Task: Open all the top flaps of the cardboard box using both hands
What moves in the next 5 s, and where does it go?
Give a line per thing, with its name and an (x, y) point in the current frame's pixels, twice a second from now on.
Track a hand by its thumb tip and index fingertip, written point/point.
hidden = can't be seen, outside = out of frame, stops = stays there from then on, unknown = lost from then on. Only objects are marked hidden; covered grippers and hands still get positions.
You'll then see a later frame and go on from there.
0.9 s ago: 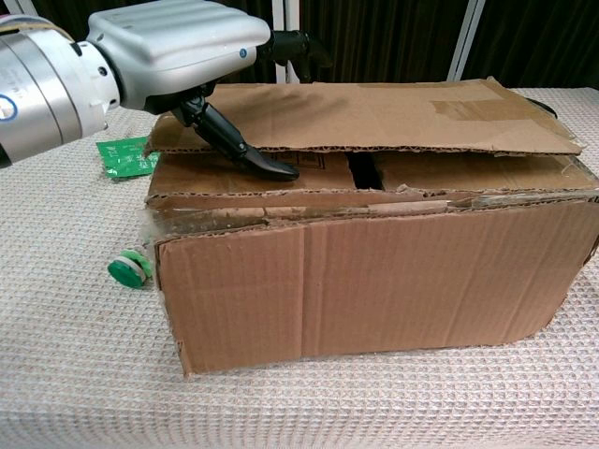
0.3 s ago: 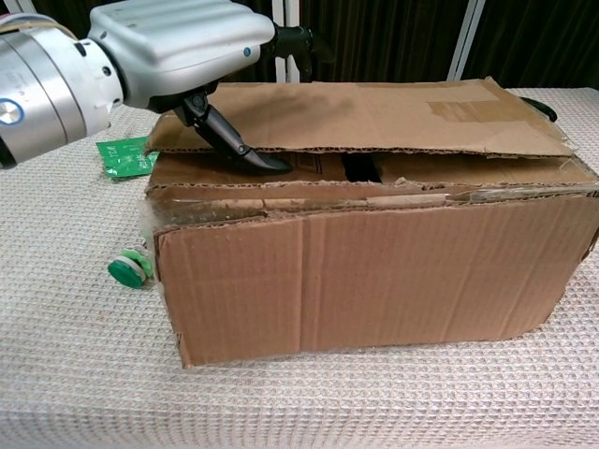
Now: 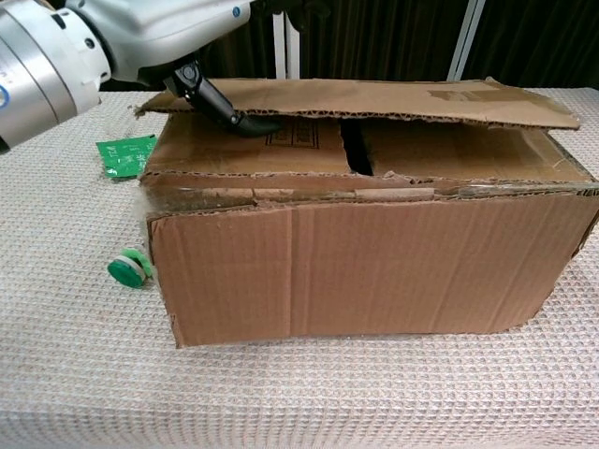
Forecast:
brown cardboard box: (362, 204) (361, 200) (361, 199) (361, 199) (361, 199) (361, 199) (361, 199) (363, 199) (373, 200) stops
right robot hand: outside outside outside outside outside (451, 73)/(381, 126) (427, 98)/(371, 151) (407, 112)/(369, 165) (438, 53)/(413, 114) (510, 5)/(474, 76) outside

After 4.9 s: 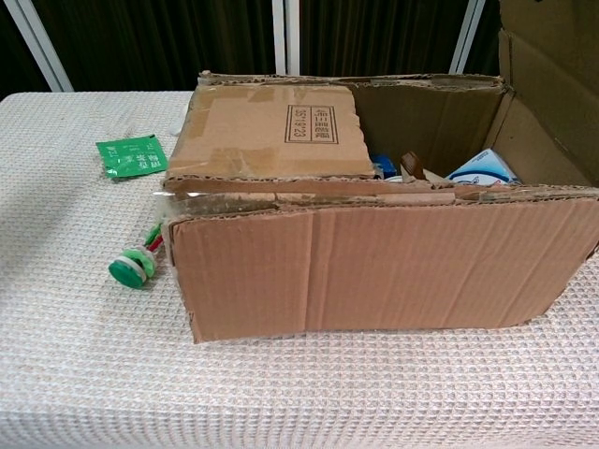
left robot hand: outside outside outside outside outside (426, 153)/(399, 151) (401, 169)/(365, 136) (394, 140)/(365, 108) outside outside outside

